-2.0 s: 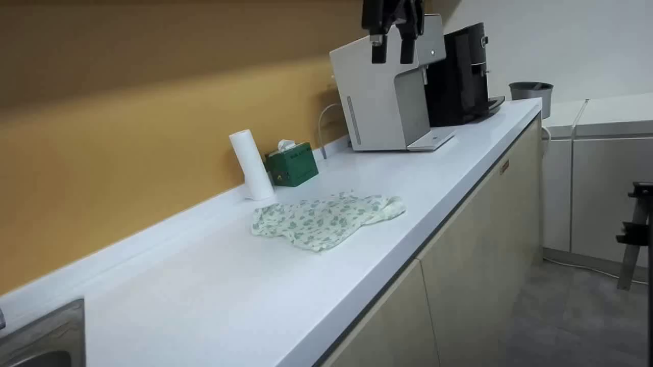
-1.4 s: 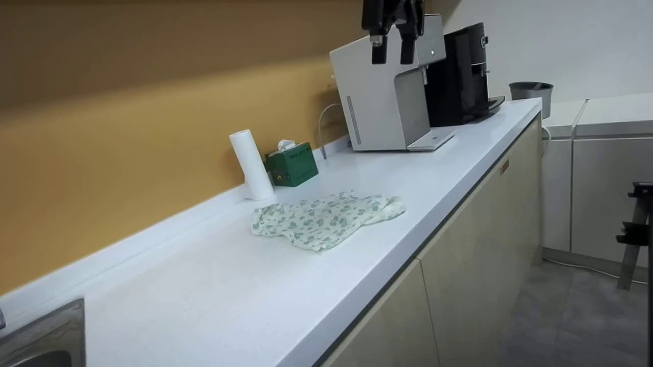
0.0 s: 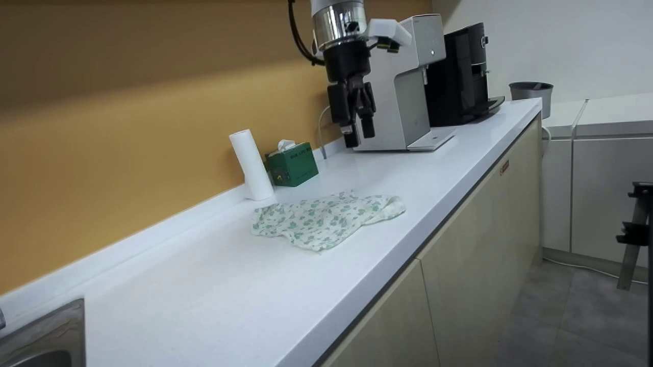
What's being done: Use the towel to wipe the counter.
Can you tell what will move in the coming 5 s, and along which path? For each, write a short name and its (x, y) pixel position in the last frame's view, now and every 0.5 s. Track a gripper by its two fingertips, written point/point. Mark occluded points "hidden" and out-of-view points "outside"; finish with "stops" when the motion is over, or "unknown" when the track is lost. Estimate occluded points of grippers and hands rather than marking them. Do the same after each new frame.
white towel with green pattern: (326, 219) (326, 219) (326, 219) (326, 219) (326, 219) (326, 218) (343, 202) (356, 195) (369, 187) (389, 172) (400, 166)
gripper: (368, 136)/(353, 145) (358, 155)/(344, 165) (360, 169)/(347, 182) (355, 191)/(343, 207) (348, 208)/(341, 220) (343, 212)/(341, 215) (361, 188)/(361, 189) (383, 172)/(383, 173) (384, 173)/(383, 173) (403, 153)/(402, 154) (416, 153)/(415, 153)

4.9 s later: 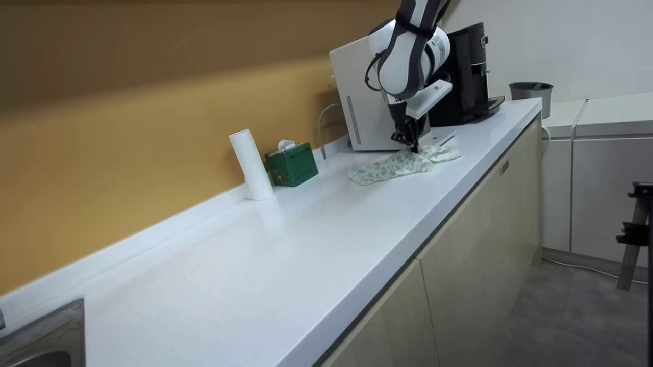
white towel with green pattern: (402, 164) (391, 176) (383, 190) (386, 187) (395, 172) (419, 157) (414, 164) (396, 181) (393, 200) (391, 202) (382, 203)
gripper: (416, 150)/(415, 150) (402, 172)/(401, 173) (389, 193)/(389, 193) (390, 195)/(389, 196) (410, 168)/(409, 169) (439, 151)/(438, 152) (424, 161)/(424, 161) (398, 185)/(397, 185) (393, 204)/(392, 205) (391, 206)/(390, 206) (375, 207)/(374, 208)

